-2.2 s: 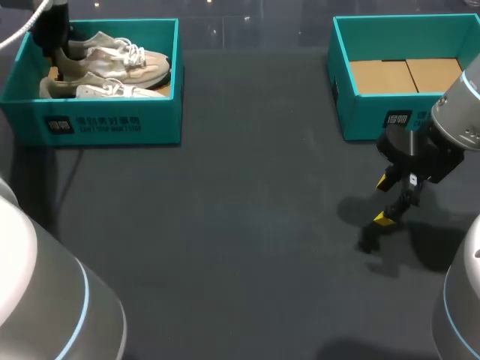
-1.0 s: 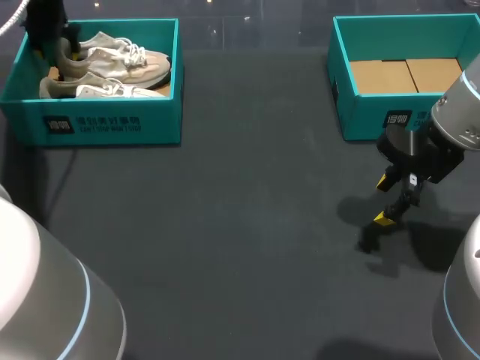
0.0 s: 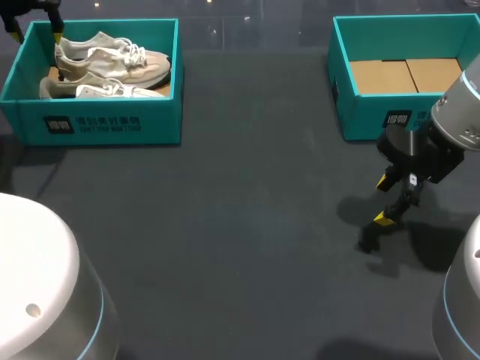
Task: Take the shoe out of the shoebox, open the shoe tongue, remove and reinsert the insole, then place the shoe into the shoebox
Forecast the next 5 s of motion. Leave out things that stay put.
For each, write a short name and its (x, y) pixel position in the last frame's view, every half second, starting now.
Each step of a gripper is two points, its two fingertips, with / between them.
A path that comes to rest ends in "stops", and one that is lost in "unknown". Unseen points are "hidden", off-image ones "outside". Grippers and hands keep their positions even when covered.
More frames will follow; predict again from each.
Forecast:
white sneaker with black logo: (103, 94) (103, 94) (103, 94) (103, 94) (103, 94) (103, 94) (103, 94) (103, 92) (99, 83) (90, 63) (81, 40)
robot's left gripper: (56, 42)/(23, 42) (47, 69)/(18, 68) (52, 83)/(18, 82) (59, 91)/(27, 90) (61, 99)/(32, 98) (61, 104)/(34, 102) (58, 108)/(39, 107) (48, 107)/(41, 106) (42, 100)/(35, 100) (38, 74)/(31, 74) (17, 44)/(9, 44)

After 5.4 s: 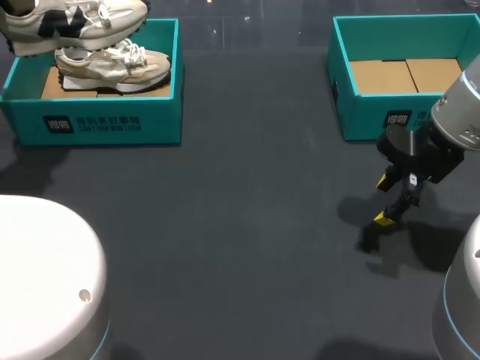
white sneaker with black logo: (73, 22) (86, 38) (99, 54) (120, 79) (166, 134) (184, 156) (211, 184) (239, 212) (264, 235) (274, 236) (270, 234)
robot's left gripper: (4, 27)/outside (7, 28)/outside (12, 38)/(3, 37) (41, 78)/(32, 76) (89, 139)/(79, 137) (98, 155)/(89, 152) (136, 187)/(127, 185) (146, 196)/(137, 194) (186, 221)/(178, 219) (196, 221)/(188, 219) (196, 227)/(188, 225)

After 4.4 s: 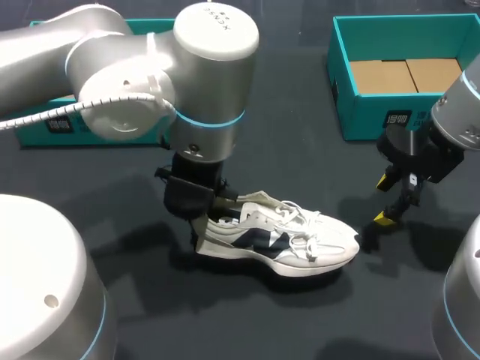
robot's left gripper: (196, 221)/(187, 219) (196, 224)/(188, 223) (200, 230)/(193, 228) (201, 233)/(194, 230) (207, 235)/(189, 230) (223, 223)/(179, 220) (194, 211)/(148, 220) (167, 202)/(125, 221) (137, 194)/(107, 229) (137, 196)/(119, 236) (136, 198)/(123, 234)

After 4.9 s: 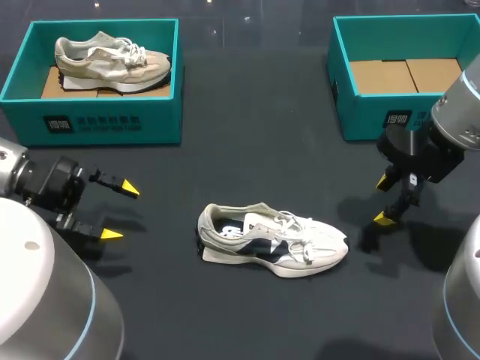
robot's left gripper: (136, 199)/(122, 236) (136, 207)/(127, 241) (141, 212)/(133, 247) (155, 211)/(149, 245) (163, 212)/(158, 246) (183, 214)/(177, 247) (189, 216)/(184, 248) (199, 218)/(194, 250) (207, 218)/(201, 250) (217, 219)/(210, 251) (224, 220)/(217, 252)

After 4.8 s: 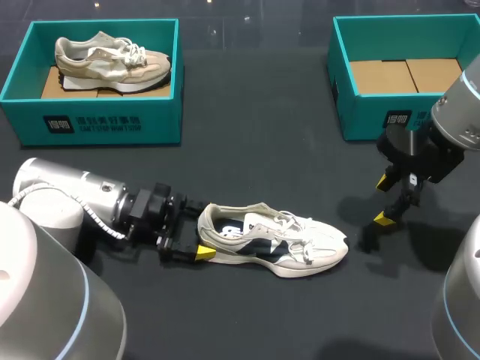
white sneaker with black logo: (272, 241) (273, 241) (273, 241) (271, 239) (267, 233) (264, 228) stops
robot's left gripper: (222, 220)/(215, 252) (228, 221)/(221, 253) (236, 224)/(227, 256) (239, 224)/(231, 255) (232, 219)/(227, 250) (231, 218)/(226, 248) stops
robot's right gripper: (378, 224)/(380, 194) (378, 224)/(380, 194) (378, 224)/(380, 194) (378, 224)/(380, 194) (378, 224)/(380, 194) (378, 224)/(380, 194) (378, 224)/(380, 194) (368, 214)/(376, 186) (321, 212)/(348, 190) (312, 215)/(343, 195) (280, 210)/(318, 193)

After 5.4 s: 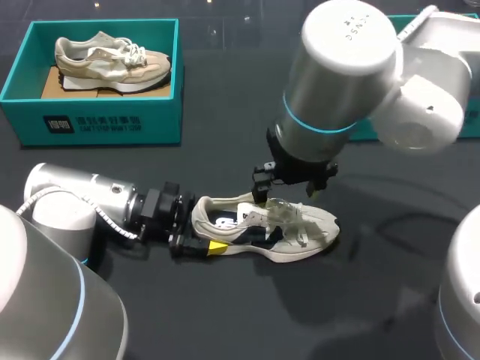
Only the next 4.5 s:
robot's right gripper: (263, 205)/(305, 195) (226, 202)/(269, 193) (231, 208)/(274, 200) (234, 210)/(276, 203) (228, 214)/(268, 205) (231, 221)/(270, 209) (241, 222)/(279, 208) (251, 220)/(288, 206) (261, 215)/(293, 204) (265, 213)/(293, 206)

